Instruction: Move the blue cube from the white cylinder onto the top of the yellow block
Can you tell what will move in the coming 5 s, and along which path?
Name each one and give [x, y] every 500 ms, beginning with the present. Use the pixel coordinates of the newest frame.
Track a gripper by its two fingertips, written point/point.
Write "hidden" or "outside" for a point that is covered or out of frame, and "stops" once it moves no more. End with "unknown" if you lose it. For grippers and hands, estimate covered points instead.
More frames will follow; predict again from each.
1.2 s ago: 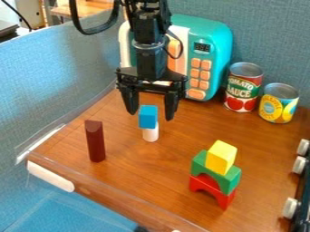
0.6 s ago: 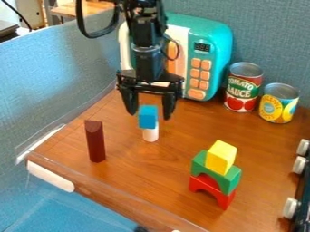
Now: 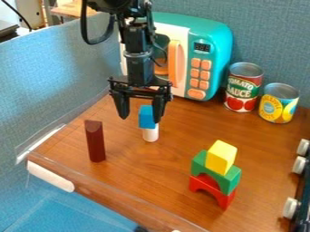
blue cube: [148, 117] [148, 117] [147, 116] [153, 108] [185, 104] [220, 100] [228, 109] [228, 123] [229, 137] [228, 143] [226, 143]
black robot gripper: [124, 118]/[157, 123] [129, 120]/[160, 122] [133, 121]/[157, 123] [139, 113]/[161, 115] [165, 108]/[190, 112] [194, 103]/[223, 109] [201, 112]/[230, 119] [203, 125]/[230, 133] [205, 138]/[231, 148] [205, 144]/[230, 154] [203, 143]/[230, 154]

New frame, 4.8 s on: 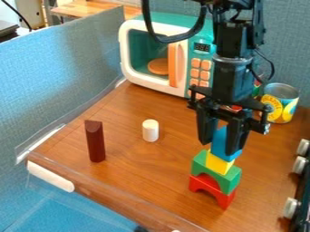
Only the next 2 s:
blue cube: [227, 144] [225, 142] [223, 139] stops
black robot gripper: [204, 144]/[230, 155] [202, 142]/[229, 153] [200, 139]/[229, 151] [191, 118]/[226, 130] [178, 85]/[221, 97]

